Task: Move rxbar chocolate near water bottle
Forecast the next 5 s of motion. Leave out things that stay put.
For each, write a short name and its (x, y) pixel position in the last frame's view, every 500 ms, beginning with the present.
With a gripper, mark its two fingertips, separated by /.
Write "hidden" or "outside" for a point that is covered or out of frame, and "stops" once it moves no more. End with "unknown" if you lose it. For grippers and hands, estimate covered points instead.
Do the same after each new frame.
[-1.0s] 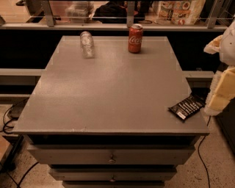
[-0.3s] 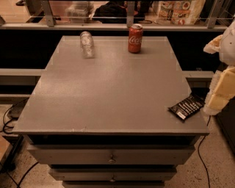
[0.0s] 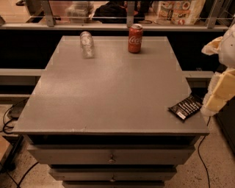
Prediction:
black rxbar chocolate bar: (187, 107) (187, 107) (187, 107) (187, 107) (187, 107) (187, 107) (187, 107) (187, 107) (187, 107) (184, 111) (182, 113)
robot gripper: (205, 113)/(202, 51) (197, 117)/(196, 58) (190, 120)/(193, 65) (188, 118)/(195, 68) (187, 119)/(193, 70) (186, 120)/(191, 73) (185, 125)/(192, 79) (185, 129)/(193, 84) (184, 131)/(190, 91) (181, 127)/(185, 96) (181, 124)/(182, 101)

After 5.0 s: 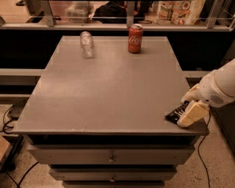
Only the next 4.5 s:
black rxbar chocolate bar: (182, 113) (180, 106) (174, 84) (159, 77) (144, 71) (128, 64) (111, 55) (104, 52) (96, 49) (101, 46)
robot gripper: (181, 124)/(182, 101) (179, 117)/(180, 94) (174, 96)/(173, 72) (159, 88)/(158, 65) (143, 81)/(144, 58) (128, 73)/(129, 51) (111, 64)/(113, 43) (103, 60)/(107, 41) (95, 56)/(100, 38) (99, 53)/(105, 36)

